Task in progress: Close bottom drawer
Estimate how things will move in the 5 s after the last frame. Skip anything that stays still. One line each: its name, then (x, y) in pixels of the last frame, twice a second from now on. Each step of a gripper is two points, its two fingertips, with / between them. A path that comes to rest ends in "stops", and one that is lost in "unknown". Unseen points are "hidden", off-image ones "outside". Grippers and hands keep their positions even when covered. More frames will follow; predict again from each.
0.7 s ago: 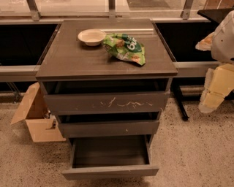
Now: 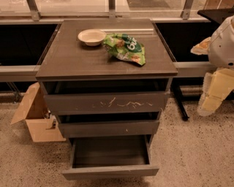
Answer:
robot gripper: (192, 51)/(203, 114) (177, 71)/(191, 129) (163, 91)/(179, 144) (158, 100)/(171, 151) (158, 102)/(170, 153) (150, 115)/(162, 163) (143, 126)/(155, 170) (137, 136)/(148, 177) (134, 141)/(145, 180) (132, 144)/(144, 183) (130, 153)/(141, 186)

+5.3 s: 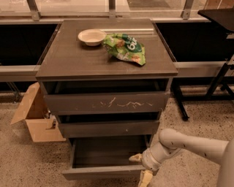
dark gray drawer: (111, 158) (111, 158) (111, 158) (111, 158) (111, 158) (111, 158) (111, 158) (111, 155) (110, 153) (110, 149) (110, 145)
robot gripper: (129, 159)/(140, 186) (131, 170)/(135, 185) (134, 177)/(135, 180) (134, 178)/(135, 180) (133, 179)/(134, 181) (132, 179)/(133, 182) (131, 177)/(132, 179) (130, 171)/(133, 181) (129, 164)/(135, 183) (131, 157)/(138, 182) (132, 150)/(138, 174)

